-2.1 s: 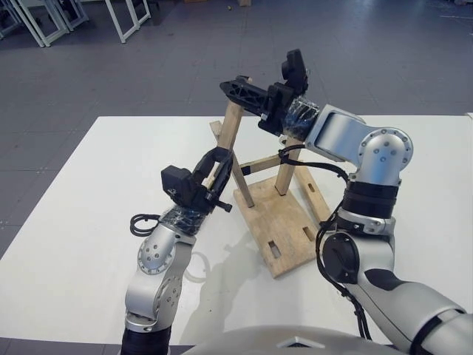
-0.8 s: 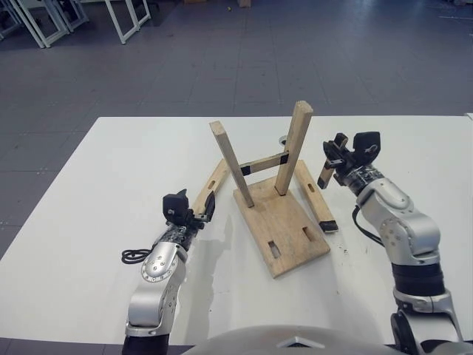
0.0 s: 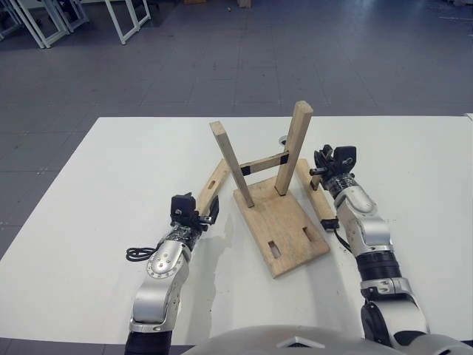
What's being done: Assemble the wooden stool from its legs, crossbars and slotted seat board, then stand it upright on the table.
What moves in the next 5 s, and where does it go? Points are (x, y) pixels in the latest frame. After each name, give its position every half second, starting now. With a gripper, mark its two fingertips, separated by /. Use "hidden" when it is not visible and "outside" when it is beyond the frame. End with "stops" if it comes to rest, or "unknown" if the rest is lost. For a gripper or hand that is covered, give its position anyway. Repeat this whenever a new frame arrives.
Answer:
wooden crossbar with black ends: (319, 170) (330, 174) (354, 173) (353, 173) (350, 174) (348, 175) (371, 150) (329, 127) (287, 117) (274, 127) (281, 165)
wooden stool leg: (316, 194) (322, 197) (342, 197) (342, 197) (342, 197) (341, 199) (358, 175) (286, 159) (224, 155) (218, 168) (232, 190)
left gripper: (191, 192)/(217, 195) (191, 191)/(218, 193) (192, 191)/(219, 194) (193, 191)/(220, 193) (191, 189)/(217, 191) (190, 191)/(217, 192) (201, 189)/(226, 191) (225, 184)/(241, 188) (241, 180)/(251, 184) (235, 170)/(246, 176) (250, 182)/(261, 195)
right gripper: (316, 152)/(327, 148) (325, 156)/(337, 155) (353, 140)/(379, 141) (395, 46)/(430, 44) (401, 64)/(438, 65) (333, 223)/(357, 222) (353, 195)/(372, 194) (313, 204)/(327, 193) (278, 217)/(288, 197) (275, 225)/(280, 203) (298, 222)/(308, 205)

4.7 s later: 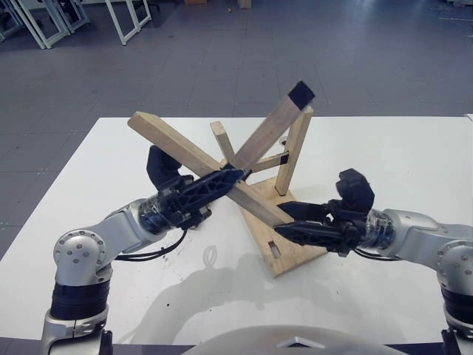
slotted wooden seat board: (281, 225) (281, 225) (280, 226) (278, 221) (276, 217) (272, 213) (268, 209) stops
wooden stool leg: (233, 165) (233, 165) (233, 165) (235, 160) (236, 154) (232, 150) (228, 145) stops
wooden stool leg: (293, 148) (293, 148) (293, 148) (295, 146) (296, 144) (292, 141) (288, 138) stops
wooden crossbar with black ends: (265, 163) (265, 163) (265, 163) (266, 160) (266, 157) (262, 153) (259, 149) stops
wooden crossbar with black ends: (269, 131) (288, 187) (285, 200) (292, 206) (296, 211) (288, 208) (280, 205) (275, 203) stops
wooden stool leg: (216, 173) (242, 201) (244, 215) (250, 216) (254, 216) (246, 212) (238, 207) (234, 204) stops
wooden stool leg: (210, 192) (210, 192) (210, 192) (210, 192) (210, 192) (210, 192) (210, 192) (210, 192) (204, 183) (210, 130) (252, 73)
left gripper: (232, 166)/(245, 173) (262, 193)/(272, 210) (261, 206)/(272, 222) (267, 208)/(277, 226) (268, 209)/(278, 229) (242, 202)/(258, 221) (217, 196)/(237, 214) (198, 197)/(221, 212) (187, 200)/(207, 206) (184, 168)/(199, 169) (203, 138)/(214, 143)
right gripper: (273, 228)/(277, 205) (315, 217)/(329, 206) (315, 229)/(330, 215) (311, 234)/(326, 220) (308, 238)/(323, 224) (307, 240)/(323, 226) (306, 241)/(324, 228) (306, 241)/(324, 229) (313, 218)/(333, 207) (305, 146)/(321, 137) (270, 79)/(271, 77)

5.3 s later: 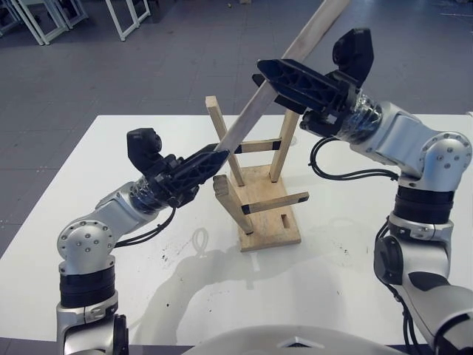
slotted wooden seat board: (265, 207) (265, 207) (265, 207) (265, 207) (264, 206) (262, 206) (264, 197) (270, 176) stops
wooden stool leg: (226, 142) (226, 142) (226, 142) (226, 142) (224, 141) (222, 141) (235, 132) (266, 110) (278, 108) (276, 109) (274, 110)
wooden stool leg: (286, 137) (286, 137) (286, 137) (286, 137) (284, 135) (282, 136) (291, 132) (315, 123) (324, 127) stops
wooden crossbar with black ends: (256, 147) (256, 147) (256, 147) (256, 147) (255, 146) (252, 146) (263, 139) (289, 122) (299, 123) stops
wooden crossbar with black ends: (275, 203) (275, 203) (275, 203) (275, 203) (274, 201) (272, 202) (268, 190) (263, 161) (269, 158) stops
wooden stool leg: (234, 204) (234, 204) (234, 204) (234, 204) (233, 202) (230, 204) (229, 187) (231, 146) (241, 138) (237, 140) (235, 142)
wooden stool leg: (280, 77) (291, 74) (369, 115) (342, 167) (329, 187) (321, 189) (309, 182) (296, 163) stops
left gripper: (220, 144)/(229, 152) (204, 124)/(214, 123) (186, 166)/(206, 166) (197, 178)/(218, 184) (202, 183)/(223, 192) (203, 185)/(224, 194) (198, 185)/(221, 195) (197, 176)/(225, 181) (253, 132)/(285, 133) (270, 143)/(292, 153) (253, 87)/(284, 99)
right gripper: (257, 64)/(253, 77) (277, 50)/(273, 62) (344, 116)/(351, 109) (322, 176)/(321, 161) (311, 200)/(307, 181) (303, 203)/(299, 185) (290, 195)/(289, 178) (277, 171)/(285, 157) stops

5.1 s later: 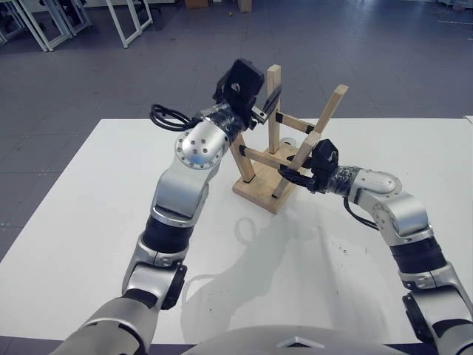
slotted wooden seat board: (271, 177) (271, 177) (272, 182) (273, 189) (276, 194) (263, 192) (265, 193) (271, 194) (272, 197) (270, 200) (270, 202)
wooden stool leg: (274, 110) (274, 110) (270, 114) (264, 120) (262, 124) (250, 121) (252, 123) (266, 123) (279, 126) (291, 132) (296, 134)
wooden stool leg: (321, 126) (321, 126) (320, 127) (319, 129) (318, 133) (305, 132) (307, 133) (317, 135) (323, 147) (325, 166) (326, 173)
wooden crossbar with black ends: (296, 124) (296, 124) (293, 127) (290, 131) (289, 135) (276, 133) (278, 135) (290, 137) (297, 144) (302, 154) (305, 158)
wooden crossbar with black ends: (267, 159) (267, 159) (266, 166) (269, 177) (272, 185) (254, 186) (256, 185) (258, 183) (250, 179) (236, 173) (230, 171)
wooden stool leg: (234, 142) (234, 142) (234, 151) (234, 163) (237, 170) (218, 168) (221, 169) (226, 165) (226, 159) (222, 152) (221, 149)
wooden stool leg: (297, 164) (297, 164) (301, 169) (307, 177) (311, 184) (292, 186) (293, 186) (293, 187) (275, 190) (246, 194) (234, 195)
left gripper: (248, 72)/(282, 84) (269, 135)/(285, 159) (105, 23)/(145, 27) (194, 149)/(218, 153) (226, 182)/(246, 197) (228, 192)/(249, 205) (230, 199)/(249, 212) (228, 197)/(248, 210) (215, 198)/(235, 210) (195, 199)/(216, 211) (200, 184)/(219, 210)
right gripper: (278, 171)/(287, 158) (278, 172)/(287, 158) (282, 179)/(289, 163) (289, 190)/(292, 172) (294, 203)/(296, 184) (287, 206)/(295, 187) (306, 123)/(334, 108) (274, 104)/(300, 98) (251, 105)/(274, 100) (234, 120)/(255, 109) (324, 183)/(329, 160)

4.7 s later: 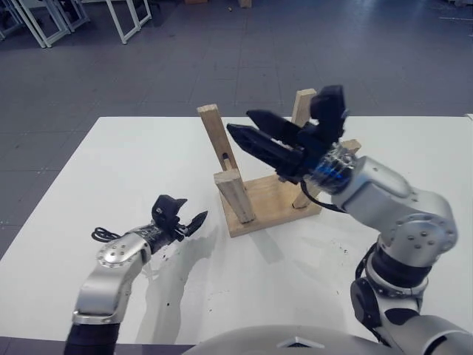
slotted wooden seat board: (270, 202) (270, 202) (270, 202) (268, 231) (262, 267) (259, 246) (259, 246) (264, 246) (268, 237) (265, 189) (262, 137)
wooden stool leg: (296, 134) (296, 134) (296, 134) (307, 163) (298, 204) (294, 209) (294, 209) (298, 217) (309, 224) (314, 211) (306, 189)
wooden stool leg: (326, 173) (326, 173) (326, 173) (325, 211) (315, 206) (300, 183) (300, 183) (306, 181) (311, 175) (305, 159) (290, 149)
wooden crossbar with black ends: (305, 158) (305, 158) (305, 158) (309, 189) (303, 207) (296, 195) (296, 195) hidden hidden hidden hidden
wooden crossbar with black ends: (230, 171) (230, 171) (230, 171) (222, 190) (213, 210) (220, 197) (220, 197) hidden hidden hidden hidden
wooden stool leg: (221, 149) (221, 149) (221, 149) (222, 165) (217, 208) (222, 212) (222, 212) (224, 220) (226, 226) hidden (220, 198)
wooden stool leg: (234, 195) (234, 195) (234, 195) (211, 217) (201, 212) (212, 185) (212, 185) (215, 183) (213, 180) (211, 168) (221, 152)
left gripper: (187, 200)/(208, 212) (210, 176)/(228, 206) (237, 163)/(250, 186) (225, 193)/(227, 209) (201, 185)/(200, 191) (186, 192)/(192, 205) (197, 234)/(207, 267) (215, 233)/(223, 257) (215, 230)/(220, 238) (204, 193)/(205, 177) (198, 150)/(197, 118)
right gripper: (227, 126)/(247, 112) (352, 200)/(352, 172) (324, 186)/(333, 156) (311, 213)/(307, 198) (310, 193)/(306, 188) (325, 207)/(328, 194) (325, 263)/(328, 231) (311, 257)/(317, 232) (316, 235)/(320, 225) (317, 173)/(320, 183) (307, 125)/(310, 144)

